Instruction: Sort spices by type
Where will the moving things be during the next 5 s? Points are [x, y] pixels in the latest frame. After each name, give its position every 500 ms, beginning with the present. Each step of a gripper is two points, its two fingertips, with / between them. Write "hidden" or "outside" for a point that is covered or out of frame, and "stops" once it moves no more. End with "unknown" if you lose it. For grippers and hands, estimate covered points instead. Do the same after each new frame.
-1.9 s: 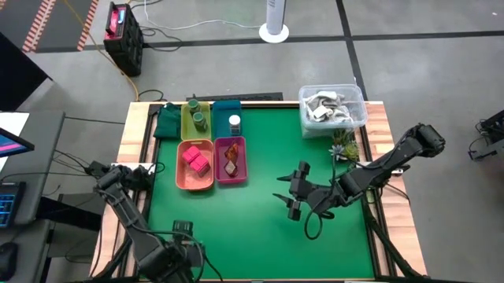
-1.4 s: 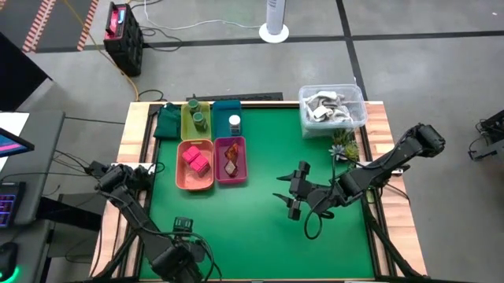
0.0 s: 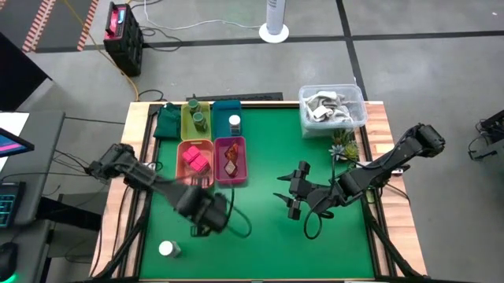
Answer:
robot's left gripper: [203, 207]/[203, 207] [222, 186]/[222, 186] [217, 172]/[217, 172] [215, 163]/[215, 163] [215, 158]/[215, 158] [214, 154]/[214, 154] [215, 153]/[215, 153] [214, 156]/[214, 156] [216, 157]/[212, 158] [218, 154]/[212, 157] [214, 178]/[211, 184]
robot's right gripper: [274, 193]/[277, 178] [274, 189]/[278, 175] [272, 176]/[276, 162] stops

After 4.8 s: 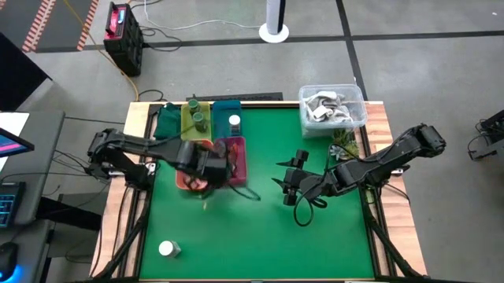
white-capped spice jar: [169, 249] [169, 249] hidden hidden hidden hidden hidden hidden hidden hidden [224, 118]
robot's left gripper: [217, 163]/[212, 168] [199, 211]/[198, 218] [183, 234]/[182, 245] [167, 238]/[167, 255] [168, 240]/[167, 257] [168, 243]/[167, 259] [168, 244]/[166, 257] [175, 227]/[173, 239] [195, 200]/[194, 211] [214, 142]/[216, 152] [213, 104]/[217, 112]
robot's right gripper: [272, 178]/[276, 163] [272, 177]/[276, 163] [270, 171]/[275, 156] [266, 165]/[271, 150] [266, 165]/[271, 150] [265, 165]/[271, 150] [265, 164]/[270, 150] [265, 165]/[270, 151] [265, 166]/[270, 152] [269, 168]/[274, 153] [272, 173]/[277, 159]

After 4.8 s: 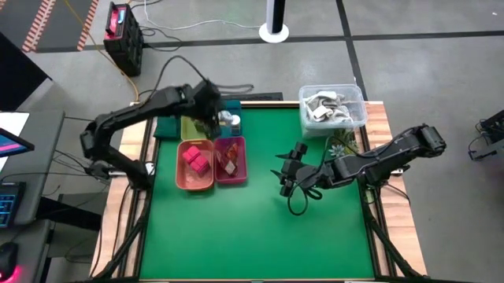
robot's left gripper: [217, 114]/[220, 124] [215, 101]/[220, 109] [218, 109]/[221, 116] [220, 109]/[224, 120] [219, 99]/[223, 112] [216, 129]/[219, 144] [208, 161]/[211, 177] [204, 173]/[204, 190] [203, 176]/[203, 191] [202, 188]/[198, 204] [201, 185]/[198, 200]
robot's right gripper: [271, 169]/[276, 155] [272, 173]/[276, 158] [272, 173]/[276, 159] [272, 173]/[276, 159] [274, 174]/[278, 160] [297, 163]/[302, 150] [310, 163]/[314, 151] [318, 160]/[322, 148] stops

